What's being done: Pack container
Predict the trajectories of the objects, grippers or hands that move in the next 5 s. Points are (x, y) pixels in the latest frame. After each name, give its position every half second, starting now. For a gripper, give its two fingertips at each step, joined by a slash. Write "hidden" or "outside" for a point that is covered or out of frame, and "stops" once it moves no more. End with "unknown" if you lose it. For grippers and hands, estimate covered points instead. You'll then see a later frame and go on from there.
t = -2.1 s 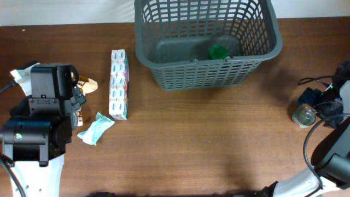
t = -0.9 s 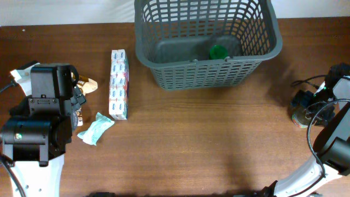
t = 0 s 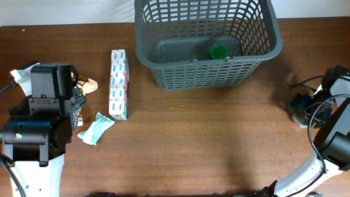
small tin can: (302, 117) (301, 117) (301, 117) (312, 104) hidden hidden hidden (219, 54) hidden hidden hidden
robot's left gripper: (28, 111)/(64, 91) (28, 111)/(64, 91) (28, 111)/(64, 91) (28, 111)/(65, 91) (28, 111)/(64, 91) (28, 111)/(64, 91) (28, 111)/(64, 91) (28, 111)/(64, 91) (28, 111)/(64, 91) (28, 111)/(64, 91) (35, 110)/(71, 90)
robot's right gripper: (290, 113)/(313, 126) (295, 115)/(309, 124) (295, 116)/(309, 124) (316, 88)/(332, 97) (315, 3)/(334, 12) (212, 16)/(230, 18) (209, 44)/(225, 44) (213, 52)/(228, 53) (207, 51)/(232, 53) (208, 45)/(234, 46) (289, 0)/(327, 10)

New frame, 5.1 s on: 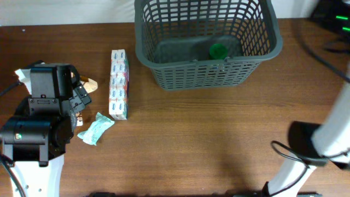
long tissue multipack: (119, 84) (119, 84) (119, 84) (119, 84) (111, 74) (91, 48) (70, 22) (103, 11) (171, 8) (187, 24) (196, 30)
robot's left gripper: (37, 109)/(73, 90) (54, 105)/(89, 89) (87, 80)/(118, 79) (100, 77)/(127, 78) (109, 90)/(133, 91) (121, 90)/(123, 90) (78, 33)/(82, 32) outside outside (188, 21)/(192, 22) (195, 34)/(198, 36)
robot's right gripper: (328, 4)/outside outside (322, 88)/(347, 107) stops

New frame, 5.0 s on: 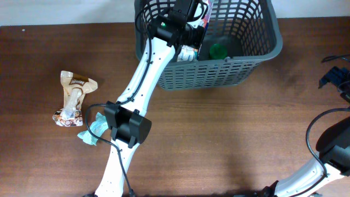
long tissue multipack: (196, 30) (199, 42) (202, 55) stops
tan and brown snack bag: (74, 99) (74, 99) (74, 99) (74, 99) (74, 99) (74, 99) (74, 99) (74, 99) (73, 99) (74, 99) (72, 78)
robot's left gripper: (195, 34)/(198, 36) (187, 36)/(204, 42) (169, 17)/(192, 23) (52, 30)/(81, 14) (54, 82)/(62, 53) (44, 93)/(68, 76) (55, 87)/(83, 85) (63, 105)/(89, 103) (55, 112)/(81, 107) (61, 109)/(85, 104) (72, 105)/(72, 105)

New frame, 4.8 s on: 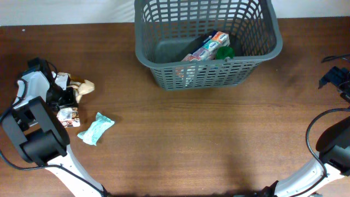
tan and brown snack bag: (73, 100) (72, 45) (96, 4) (196, 18) (195, 28) (186, 44) (183, 52) stops
robot's left gripper: (66, 108)/(78, 106) (57, 60)/(57, 60) outside (200, 9)/(200, 9) (188, 27)/(188, 27) (179, 24)/(194, 29) (123, 16)/(156, 17) (60, 63)/(86, 37) (103, 116)/(99, 92) (107, 132)/(97, 112) (104, 132)/(93, 112)

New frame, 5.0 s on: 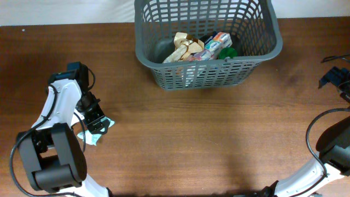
small teal packet: (96, 129) (96, 129) (96, 129) (97, 129) (93, 121) hidden (198, 7) (193, 19) (189, 32) (184, 50) (183, 53)
robot's left gripper: (104, 132)/(93, 112) (104, 134)/(93, 115) (103, 135)/(91, 116) (100, 133)/(96, 127) (94, 121)/(94, 121) outside outside (193, 16)/(193, 16) (186, 32)/(187, 32) (180, 29)/(190, 31) outside

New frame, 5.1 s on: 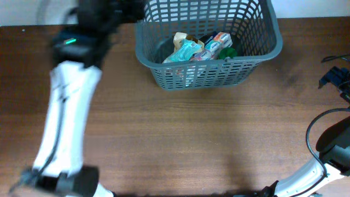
robot's left gripper: outside (40, 33)/(69, 22) (26, 81)/(63, 73) (39, 152)/(81, 147) (44, 162)/(90, 156) (46, 159)/(94, 159) (36, 147)/(91, 153) (62, 128)/(108, 137) (97, 121)/(132, 136) (101, 115)/(135, 128) (92, 115)/(125, 121)

